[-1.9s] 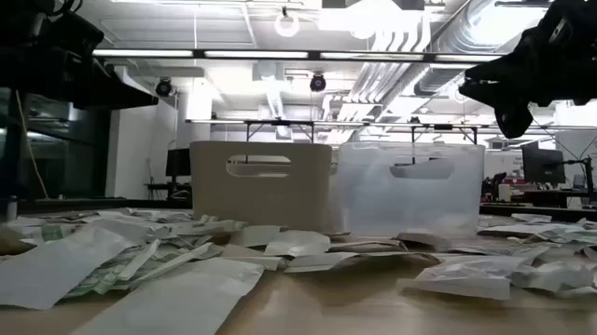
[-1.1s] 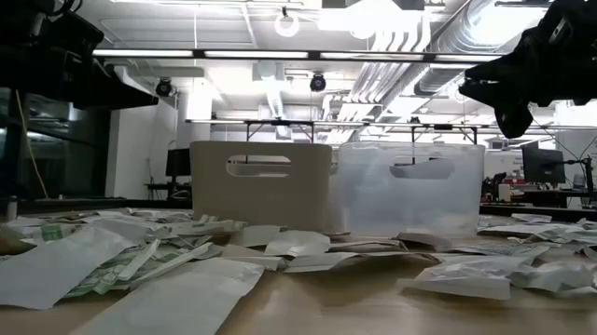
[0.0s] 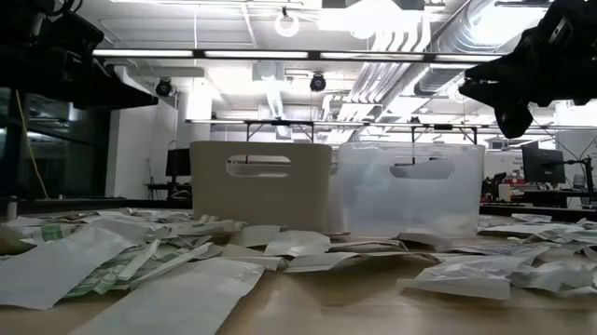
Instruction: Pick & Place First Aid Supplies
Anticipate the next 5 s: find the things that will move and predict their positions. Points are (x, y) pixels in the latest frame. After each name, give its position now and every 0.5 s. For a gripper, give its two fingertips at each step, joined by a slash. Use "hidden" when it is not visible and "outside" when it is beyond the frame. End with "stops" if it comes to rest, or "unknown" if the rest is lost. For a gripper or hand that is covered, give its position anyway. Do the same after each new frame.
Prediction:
robot's right gripper: (465, 79)/(460, 92) (465, 79)/(460, 92) (465, 79)/(460, 93) (465, 79)/(460, 93) (467, 76)/(464, 93) (470, 52)/(471, 66) (507, 117)/(516, 120) (526, 155)/(535, 151) (516, 205)/(540, 195) (508, 220)/(534, 209) (528, 221)/(554, 207)

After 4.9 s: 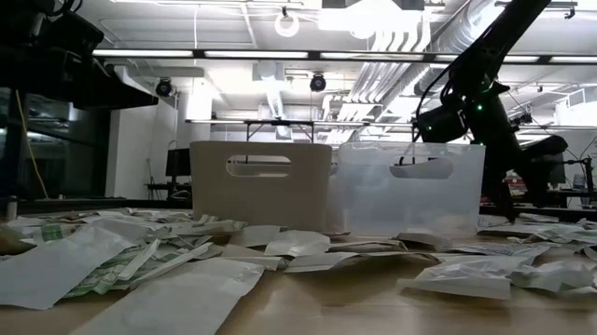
small square white packet: (538, 218) (538, 218) (537, 219) (531, 219) (530, 220) (512, 211) (449, 147) (405, 108) hidden hidden hidden
robot's right gripper: (524, 220)/(550, 207) (533, 225)/(556, 215) (533, 226)/(551, 220) (532, 227)/(544, 223) (535, 226)/(536, 226) (508, 206)/(508, 206) (441, 128)/(441, 128) (413, 75)/(413, 75) (377, 135)/(377, 135) (371, 169)/(371, 169) (368, 164)/(375, 173)

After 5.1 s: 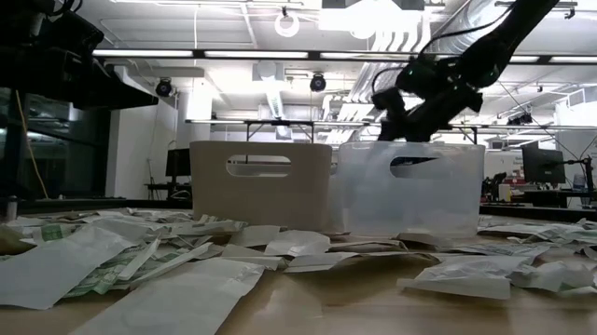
robot's right gripper: (367, 155)/(375, 166) (428, 135)/(438, 147) (444, 174)/(456, 185) (432, 201)/(445, 211) (421, 209)/(435, 220) (418, 210)/(431, 219) (422, 212)/(428, 217) (425, 214)/(426, 214) (424, 211)/(426, 212) (422, 209)/(430, 216) (419, 210)/(428, 218)

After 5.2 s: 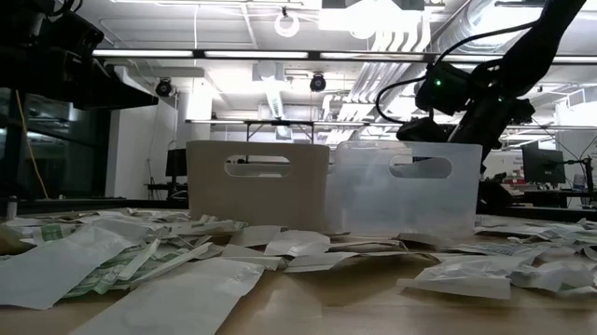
robot's right gripper: (415, 213)/(424, 220) (420, 218)/(420, 218) (438, 200)/(438, 200) (436, 164)/(436, 164) (399, 146)/(400, 146) (376, 168)/(376, 168) (378, 174)/(378, 174) (382, 166)/(385, 169) (445, 168)/(448, 172) (445, 199)/(434, 198) (445, 222)/(435, 220)

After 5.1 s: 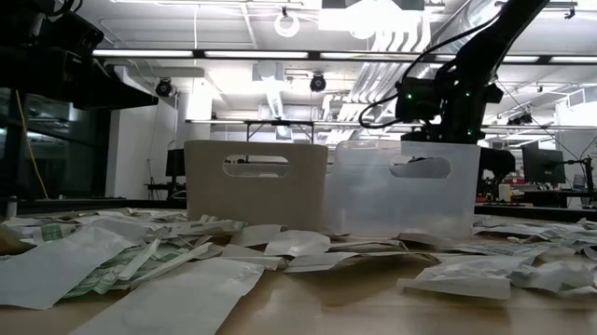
small square white packet: hidden hidden hidden (450, 109) (452, 15) (430, 33) hidden hidden hidden hidden hidden
robot's right gripper: (444, 222)/(434, 221) (445, 224)/(444, 223) (454, 211)/(454, 211) (451, 119)/(451, 119) (448, 17)/(448, 17) (422, 57)/(422, 57) (398, 139)/(398, 139) (389, 166)/(389, 166) (390, 172)/(390, 173) (449, 144)/(455, 147) (529, 144)/(540, 146)

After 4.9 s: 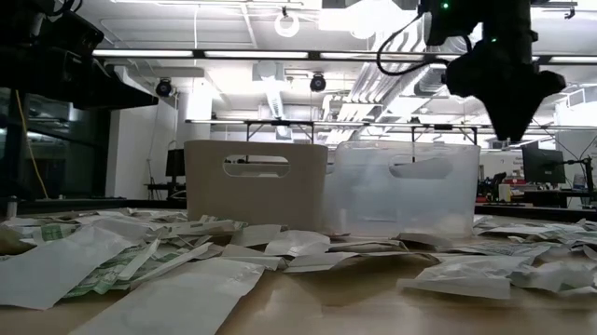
flat white wipe packet: (578, 237) (578, 237) (578, 237) (578, 237) (581, 237) (579, 217) (560, 178) (505, 149) (427, 122) (402, 161) (400, 179)
robot's right gripper: (511, 140)/(522, 142) (583, 179)/outside (578, 210)/outside (580, 228)/outside outside (593, 222)/(594, 222) (539, 171)/(539, 171) (501, 143)/(501, 143) (419, 105)/(419, 105) (397, 164)/(397, 164) (397, 169)/(390, 170)

